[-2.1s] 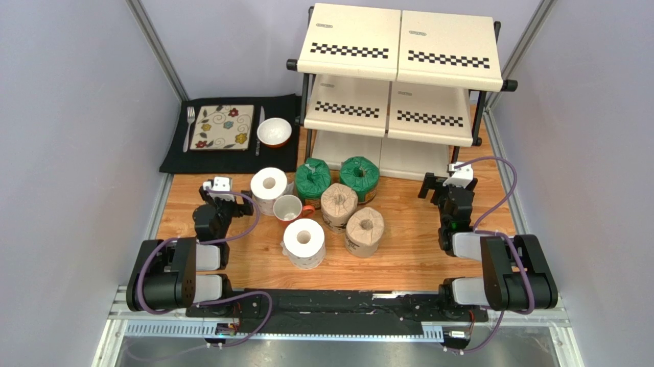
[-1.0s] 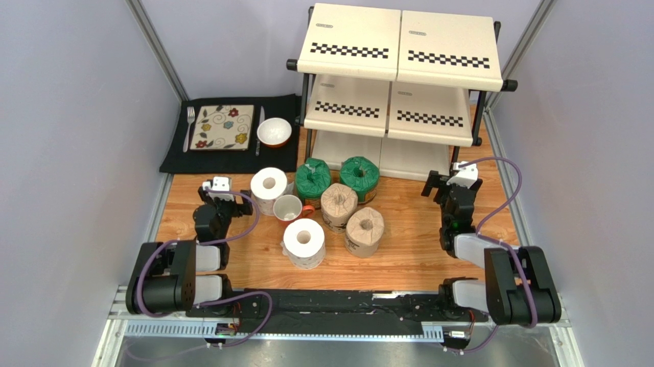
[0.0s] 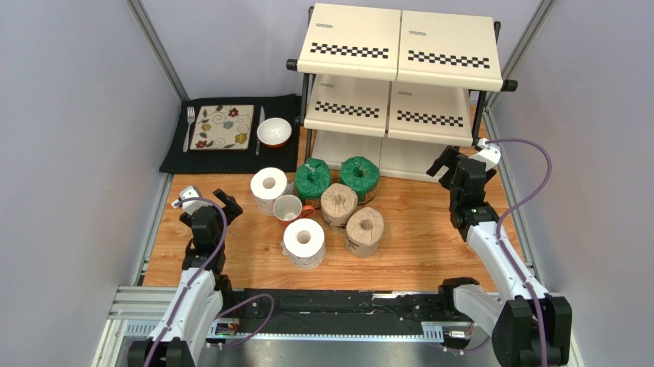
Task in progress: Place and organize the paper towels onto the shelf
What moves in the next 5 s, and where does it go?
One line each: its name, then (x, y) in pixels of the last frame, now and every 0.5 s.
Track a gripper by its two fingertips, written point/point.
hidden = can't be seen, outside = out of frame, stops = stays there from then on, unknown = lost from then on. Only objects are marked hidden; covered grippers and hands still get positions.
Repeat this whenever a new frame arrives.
green-wrapped paper roll with white label: (360, 178) (360, 178) (360, 178) (359, 178) (359, 178) (359, 178) (361, 180) (369, 180) (386, 160) (408, 110) (388, 162)
robot's left gripper: (209, 212)/(231, 197) (208, 212)/(231, 196) (215, 224)/(237, 207) (222, 226)/(245, 212) (224, 227)/(247, 214) stops
robot's right gripper: (437, 161)/(463, 175) (401, 161)/(430, 169) (368, 166)/(397, 172) (363, 166)/(391, 172) (358, 171)/(384, 177) (362, 175)/(380, 180) (364, 176)/(377, 180) (377, 182)/(387, 185) (394, 161)/(408, 165) (416, 112)/(433, 116) (429, 40)/(455, 47)

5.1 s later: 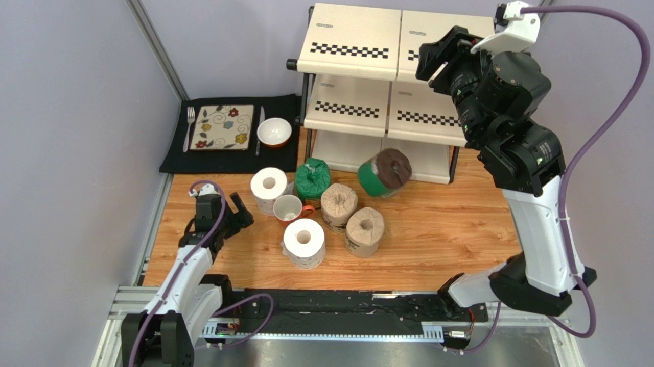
green-wrapped paper roll with white label: (384, 172) (349, 169) (346, 168) (346, 168) (346, 168) (345, 167) (346, 169) (357, 177) (369, 182) stops
robot's right gripper: (426, 47)/(450, 54) (416, 122)/(438, 126) (372, 158)/(398, 163) (359, 166)/(378, 178) (351, 167)/(365, 181) (347, 165)/(357, 180) (348, 164)/(352, 173) (372, 149)/(383, 158) (380, 171)/(397, 182) (392, 178)/(406, 192) (383, 175)/(393, 187)

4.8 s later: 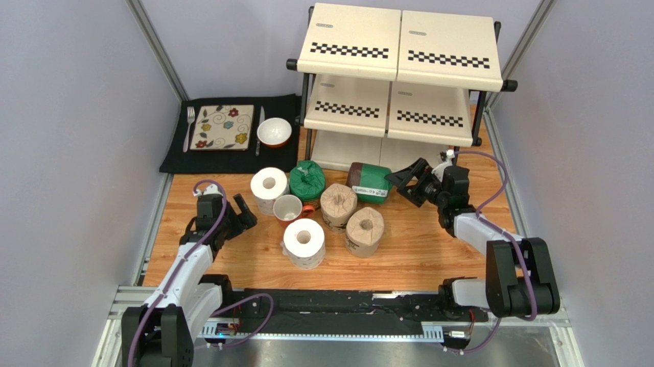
green-wrapped paper roll with white label: (370, 182) (370, 182) (365, 180) (365, 180) (362, 181) (362, 181) (369, 174) (398, 183) (411, 200) (432, 213) (417, 226)
robot's right gripper: (386, 176)/(397, 188) (380, 177)/(388, 189) (377, 177)/(379, 188) (377, 172)/(380, 183) (366, 172)/(370, 183) (365, 174)/(366, 180) (368, 164)/(370, 168) (392, 176)/(398, 179) (401, 192)/(409, 195) (418, 205)/(427, 206) (401, 220)/(415, 219)

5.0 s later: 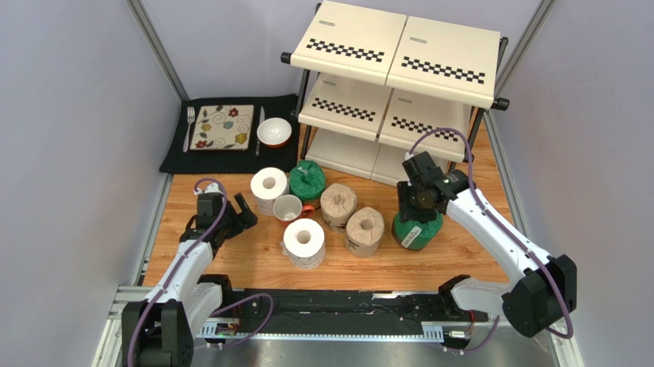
green-wrapped paper roll with white label: (417, 226) (412, 229) (412, 228) (412, 227) (412, 226) (420, 208) (397, 178) (393, 84) (403, 44) (403, 35) (397, 36)
robot's right gripper: (401, 220)/(415, 219) (396, 209)/(418, 210) (418, 212)/(441, 221) (419, 224)/(439, 236) (418, 225)/(429, 233) (437, 207)/(444, 211) (408, 178)/(414, 179) (415, 64)/(423, 64) (429, 41)/(437, 42) (422, 31)/(430, 32) (416, 31)/(424, 32)

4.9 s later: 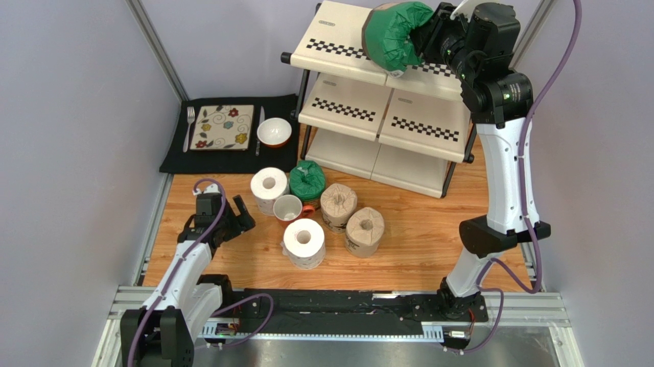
green-wrapped paper roll with white label: (399, 37) (392, 35) (386, 31) (377, 23) stops
green-wrapped paper roll with orange label: (307, 182) (307, 182) (307, 182) (307, 182) (307, 182) (307, 182) (307, 182) (307, 182) (307, 182) (304, 166) (358, 111)
robot's right gripper: (417, 32)/(425, 33) (411, 31)/(422, 33) (398, 19)/(424, 21) (392, 6)/(417, 9) (387, 60)/(409, 55) (305, 177)/(326, 169) (305, 184)/(324, 180) (306, 178)/(326, 176) (311, 178)/(323, 177) (313, 169)/(321, 167) (339, 111)/(350, 106)

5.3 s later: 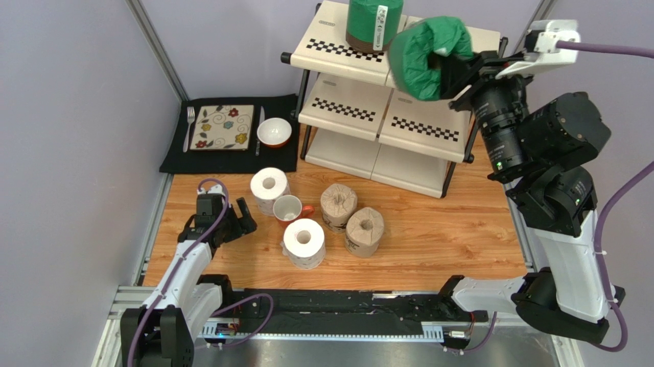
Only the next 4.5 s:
green-wrapped paper roll with orange label: (430, 58) (444, 40) (438, 34) (429, 30) (429, 28) (430, 28) (431, 28) (430, 28) stops
robot's right gripper: (441, 52)/(459, 51) (460, 32)/(476, 36) (448, 22)/(462, 25) (444, 20)/(456, 24) (440, 8)/(463, 16) (463, 5)/(484, 17) outside/(499, 0) (464, 12)/(483, 21) (449, 19)/(468, 25) (460, 20)/(480, 29)

